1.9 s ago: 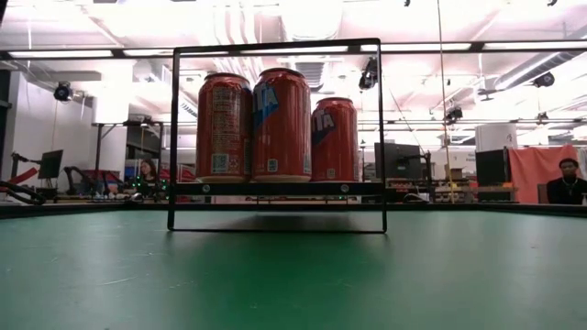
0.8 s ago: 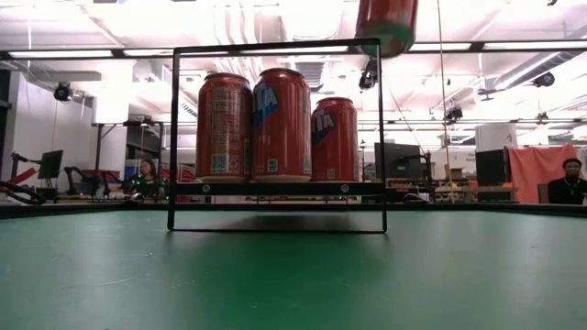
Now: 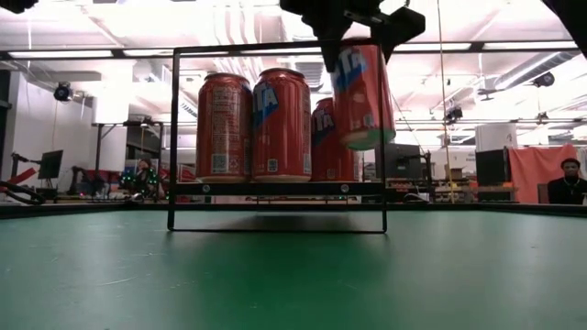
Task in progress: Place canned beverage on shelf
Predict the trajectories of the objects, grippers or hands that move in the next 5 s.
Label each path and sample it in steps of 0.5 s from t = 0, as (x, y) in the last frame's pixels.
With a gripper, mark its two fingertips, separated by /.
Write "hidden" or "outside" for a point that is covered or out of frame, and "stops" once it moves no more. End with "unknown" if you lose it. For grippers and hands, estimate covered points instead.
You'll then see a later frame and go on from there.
red Fanta can: (362, 94) (352, 91) (351, 98) (347, 110) (344, 120) (343, 125) stops
right gripper: (331, 72)/(384, 68) (322, 68)/(378, 62) (320, 74)/(377, 69) (316, 88)/(371, 86) (314, 97)/(369, 94) (314, 102)/(369, 98) (312, 101)/(371, 100) (312, 89)/(371, 91) (313, 45)/(356, 67) outside (260, 47)/(265, 50)

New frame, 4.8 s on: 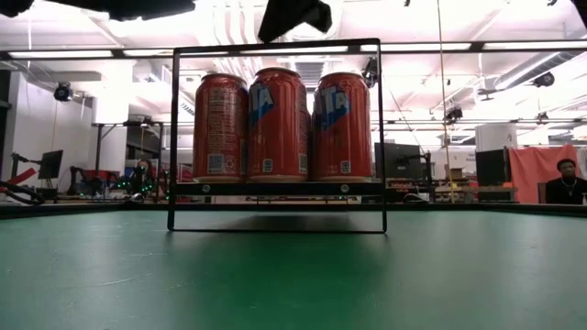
left gripper: (194, 7)/(194, 4) (185, 8)/(183, 5) (177, 9)/(175, 6) (177, 9)/(175, 6) (177, 10)/(175, 7) (176, 20)/(174, 16) (173, 29)/(171, 26) (168, 21)/(166, 17) (163, 12)/(161, 8) (154, 13)/(152, 9) (139, 24)/(138, 19)
right gripper: (260, 39)/(266, 42) (259, 59)/(264, 63) (258, 76)/(264, 79) (255, 70)/(260, 73) (234, 63)/(239, 67) (214, 65)/(220, 69) (205, 71)/(211, 74) outside outside outside (466, 5)/(468, 9)

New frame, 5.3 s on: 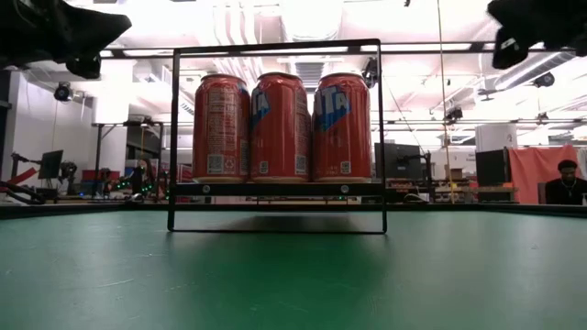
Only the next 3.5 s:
left gripper: (131, 24)/(129, 19) (136, 55)/(135, 51) (140, 89)/(139, 84) stops
right gripper: (488, 6)/(489, 10) (468, 67)/(469, 71) (452, 90)/(453, 94) stops

